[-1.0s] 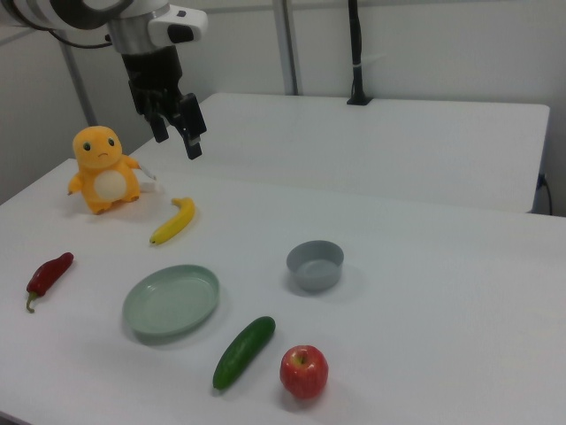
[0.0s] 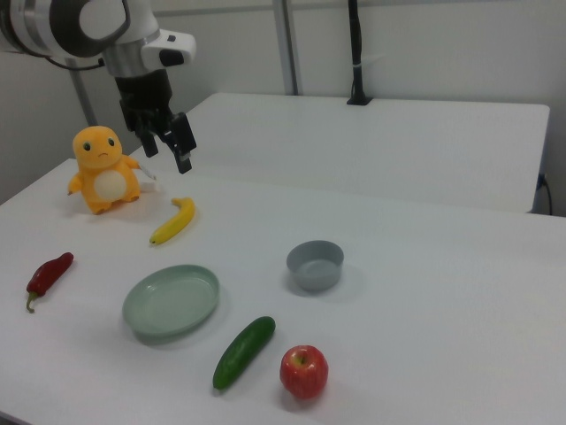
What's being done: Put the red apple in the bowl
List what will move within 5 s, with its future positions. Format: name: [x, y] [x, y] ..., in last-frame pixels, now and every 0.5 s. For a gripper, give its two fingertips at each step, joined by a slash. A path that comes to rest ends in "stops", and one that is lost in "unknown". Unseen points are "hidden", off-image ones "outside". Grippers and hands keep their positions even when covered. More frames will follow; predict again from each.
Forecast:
red apple: [304, 372] [304, 372] [304, 372] [304, 372] [304, 372] [305, 372] [309, 372] [312, 355] [310, 299] [312, 269] [317, 265]
gripper: [184, 171]/[154, 157] [182, 191]/[151, 178] [200, 214]/[170, 203] [266, 276]/[233, 263] [308, 333]/[266, 320] [327, 369]/[285, 357] [327, 379]/[287, 368] [328, 376]/[296, 367] [330, 318]/[305, 304] [308, 258]/[291, 241] [317, 261]/[300, 243]

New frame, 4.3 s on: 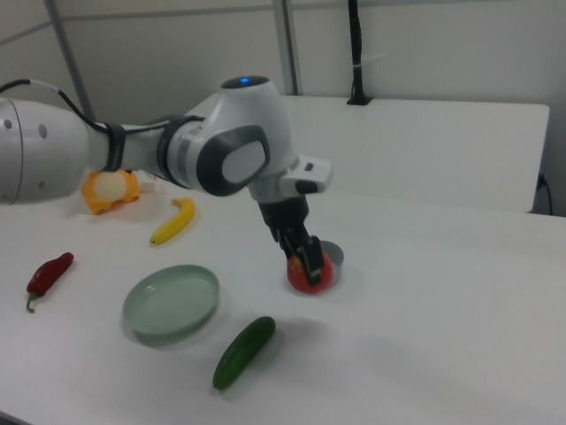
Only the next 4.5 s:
red apple: [310, 271] [314, 267] [319, 263] [324, 259] stops
gripper: [314, 281]/[295, 264] [319, 256]/[302, 238] [317, 260]/[300, 242] [316, 255]/[294, 232] [285, 231]/[257, 214] [219, 212]/[189, 198] [177, 198]/[146, 185] [167, 206]/[135, 193] [166, 205]/[133, 193] [169, 207]/[134, 198]

